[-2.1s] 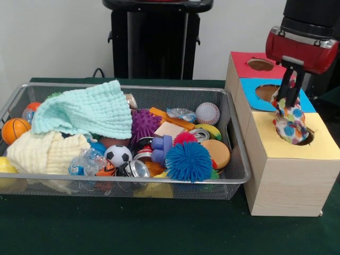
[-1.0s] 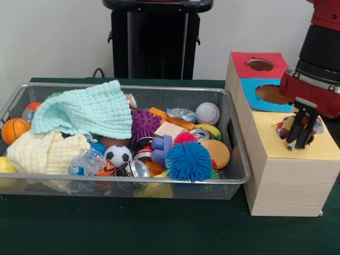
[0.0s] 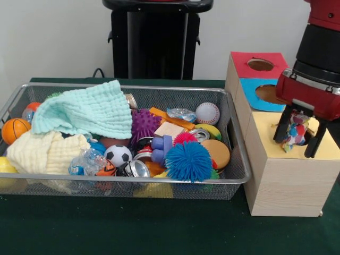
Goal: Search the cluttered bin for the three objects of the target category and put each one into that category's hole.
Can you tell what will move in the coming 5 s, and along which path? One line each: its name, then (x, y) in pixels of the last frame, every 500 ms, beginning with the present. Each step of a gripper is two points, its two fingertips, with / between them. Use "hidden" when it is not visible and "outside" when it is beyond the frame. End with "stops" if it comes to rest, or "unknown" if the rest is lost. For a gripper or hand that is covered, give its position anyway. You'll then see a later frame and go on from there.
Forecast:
gripper: (300, 152)/(277, 141) (302, 148)/(279, 137) (298, 123)/(296, 122) (301, 108)/(301, 108) (298, 109)/(298, 109) (291, 111)/(291, 111) (290, 119)/(290, 119) (294, 127)/(294, 127) (293, 134)/(293, 134) (293, 137)/(293, 137) (285, 141)/(285, 141)

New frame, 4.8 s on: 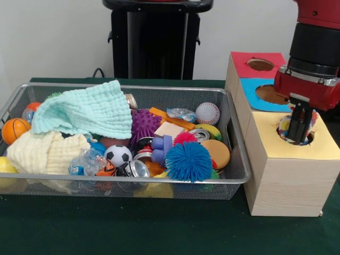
crumpled polka-dot paper: (297, 129) (298, 132) (298, 133) (301, 126) (304, 121) (305, 121) (305, 121) (304, 122) (302, 124) stops
gripper: (291, 138)/(291, 138) (282, 144)/(282, 144) (276, 148)/(276, 148) (285, 133)/(285, 133) (308, 105)/(308, 105) (314, 97)/(314, 97) (314, 96)/(314, 96) (311, 99)/(311, 99) (304, 108)/(304, 108) stops

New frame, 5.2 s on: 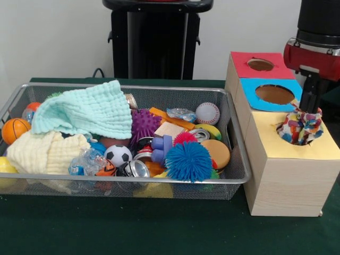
gripper: (303, 109)/(303, 109) (294, 117)/(294, 117) (281, 123)/(281, 123) (279, 128)/(279, 128) (282, 113)/(282, 113) (287, 64)/(287, 64) (280, 47)/(280, 47) (275, 58)/(275, 58) (279, 68)/(279, 68) (279, 75)/(279, 75) (298, 83)/(298, 83)

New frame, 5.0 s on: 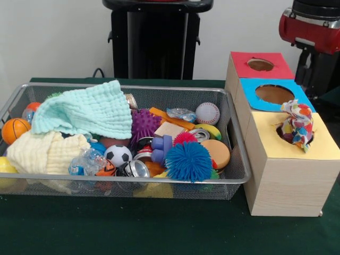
crumpled polka-dot paper: (298, 124) (298, 124) (298, 124) (297, 125) (297, 129) (298, 130) (299, 131) (297, 135) (294, 137) stops
gripper: (297, 83)/(297, 83) (307, 90)/(307, 90) (306, 96)/(306, 96) (299, 103)/(299, 103) (296, 114)/(296, 114) (297, 118)/(297, 118) (298, 122)/(298, 122) (290, 132)/(290, 132) (281, 145)/(281, 145) (276, 147)/(276, 147) (277, 141)/(277, 141)

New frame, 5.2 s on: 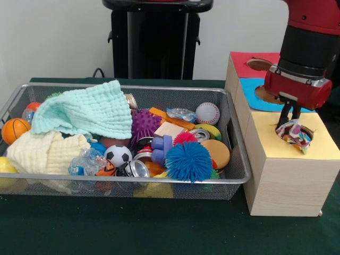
crumpled polka-dot paper: (293, 135) (293, 135) (294, 135) (289, 139) (286, 141) stops
gripper: (279, 134)/(279, 134) (280, 122)/(280, 122) (282, 117)/(282, 117) (285, 101)/(285, 101) (280, 88)/(280, 88) (235, 86)/(235, 86) (177, 97)/(177, 97) (155, 116)/(154, 115) (178, 123)/(161, 117) (189, 130)/(172, 124) (193, 140)/(177, 134)

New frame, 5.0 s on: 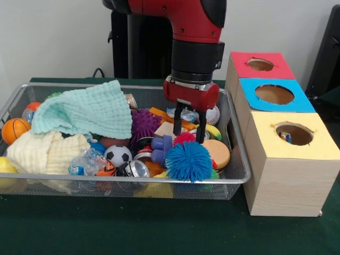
multicolored spiky caterpillar toy: (197, 158) (199, 159) (201, 161) (202, 164) (202, 164) (191, 147) (177, 125) (166, 103) (158, 107) (152, 126) (152, 128)
gripper: (193, 140)/(177, 135) (200, 147)/(183, 141) (206, 153)/(189, 147) (198, 160)/(189, 157) (197, 159)/(197, 159) (186, 144)/(186, 144) (171, 116)/(171, 116) (165, 91)/(165, 91) (161, 81)/(151, 78) (155, 82)/(141, 77) (138, 82)/(124, 77)

